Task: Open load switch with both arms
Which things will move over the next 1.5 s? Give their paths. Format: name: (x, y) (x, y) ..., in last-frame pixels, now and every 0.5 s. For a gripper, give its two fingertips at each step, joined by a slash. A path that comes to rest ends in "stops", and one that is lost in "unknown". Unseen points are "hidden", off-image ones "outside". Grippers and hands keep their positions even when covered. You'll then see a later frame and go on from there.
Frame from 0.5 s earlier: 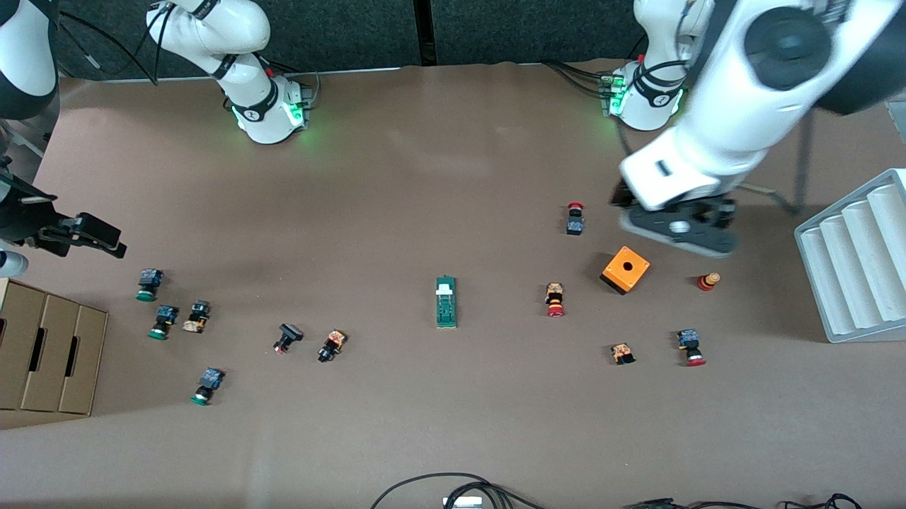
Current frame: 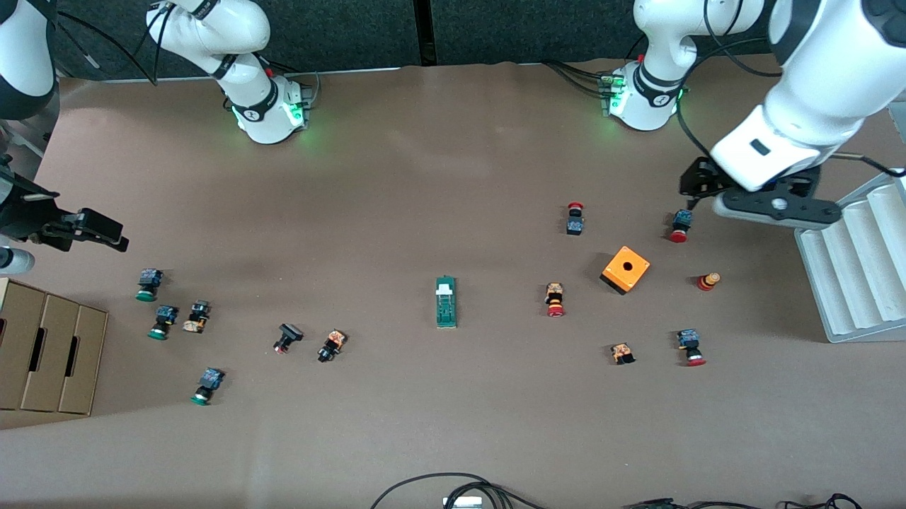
robot's left gripper: (692, 206)/(753, 216) (712, 207)/(773, 213) (723, 209)/(782, 213) (727, 211)/(783, 214)

